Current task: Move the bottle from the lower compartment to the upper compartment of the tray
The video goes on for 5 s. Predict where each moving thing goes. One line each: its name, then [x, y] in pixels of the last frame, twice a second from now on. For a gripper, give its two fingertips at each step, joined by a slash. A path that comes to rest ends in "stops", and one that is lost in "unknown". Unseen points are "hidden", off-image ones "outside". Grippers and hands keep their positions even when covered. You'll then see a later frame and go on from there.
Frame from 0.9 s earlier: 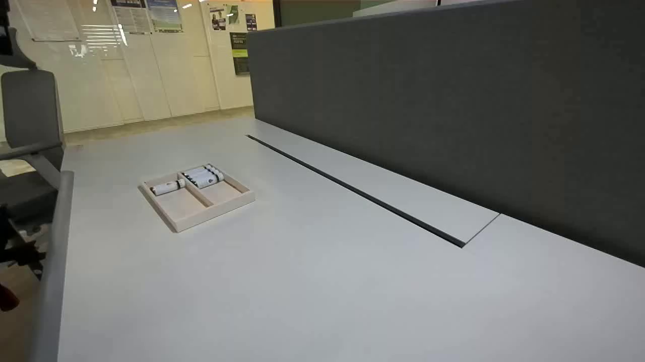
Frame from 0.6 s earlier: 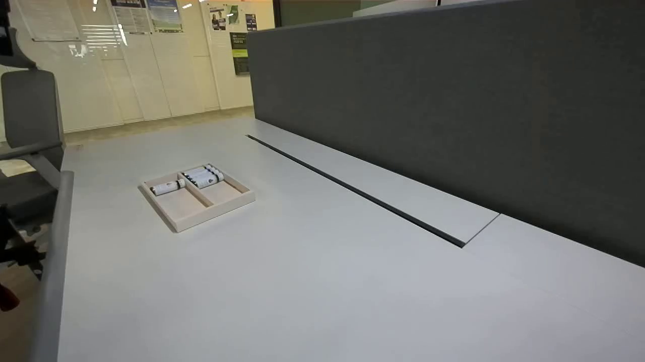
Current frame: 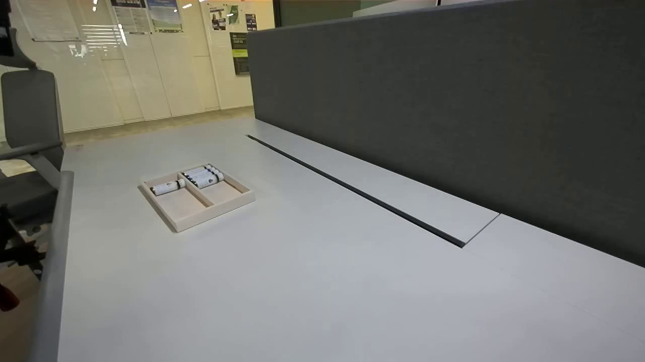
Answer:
small white bottle with black band: [167, 187] [167, 187] [167, 187] [167, 187] [167, 187] [167, 187] [167, 187] [169, 187] [171, 188] [178, 185] [187, 180]
gripper: [6, 53]/[4, 46] [75, 66]/[62, 66] [134, 105]/[120, 108] [165, 126]/[143, 126] [165, 131]/[145, 129] [178, 145]/[158, 141] [183, 177]/[163, 170] [178, 187]/[162, 181] [176, 193]/[170, 191] [178, 186]/[173, 184] [180, 179]/[175, 176]

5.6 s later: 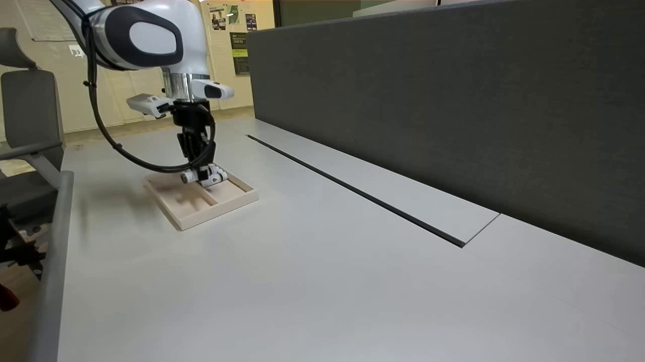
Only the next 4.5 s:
small white bottle with black band: [198, 174] [206, 174] [212, 176] [217, 179] stops
gripper: [204, 179]/[199, 176] [215, 177]/[210, 175] [221, 179]/[215, 177] [224, 183]/[219, 181] [223, 186]/[218, 183] [233, 176]/[218, 170] [233, 168]/[226, 165] [227, 182]/[227, 181] [222, 186]/[222, 186] [219, 180]/[219, 180]

